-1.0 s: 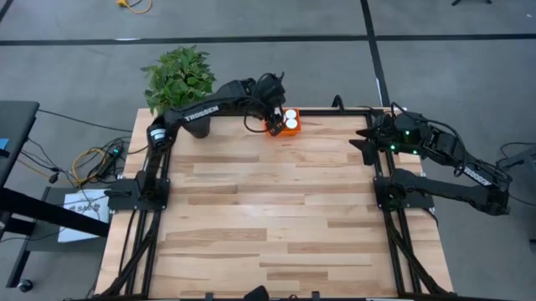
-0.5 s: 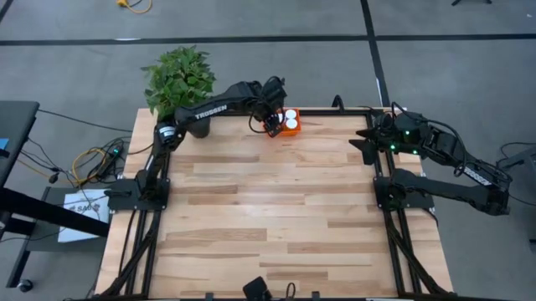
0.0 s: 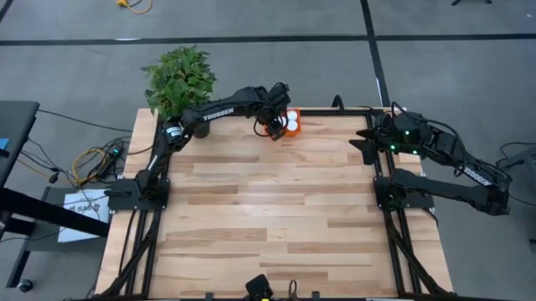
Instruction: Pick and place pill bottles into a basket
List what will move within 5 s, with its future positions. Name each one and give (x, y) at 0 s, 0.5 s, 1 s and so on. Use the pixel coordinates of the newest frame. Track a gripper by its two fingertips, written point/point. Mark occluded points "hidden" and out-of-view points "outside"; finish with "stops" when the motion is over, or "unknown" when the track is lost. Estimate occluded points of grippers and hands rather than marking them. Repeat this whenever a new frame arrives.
robot's left gripper: (269, 119)/(275, 127) (270, 117)/(276, 125) (270, 120)/(276, 129) (269, 119)/(276, 130) (264, 103)/(273, 116) (245, 114)/(255, 128) (233, 155)/(241, 165) (217, 166)/(224, 173) (211, 177)/(218, 183) (213, 191)/(217, 201) (213, 192)/(217, 201)
robot's right gripper: (350, 141)/(356, 133) (350, 141)/(356, 133) (350, 141)/(356, 133) (350, 141)/(356, 133) (349, 144)/(354, 136) (357, 152)/(358, 141) (385, 159)/(388, 149) (373, 158)/(378, 148) stops

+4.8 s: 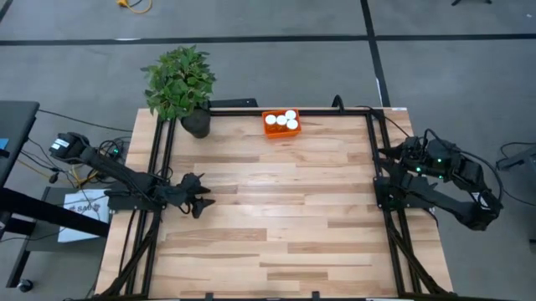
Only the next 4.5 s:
robot's left gripper: (213, 192)/(217, 201) (214, 189)/(218, 197) (212, 178)/(211, 184) (209, 175)/(206, 180) stops

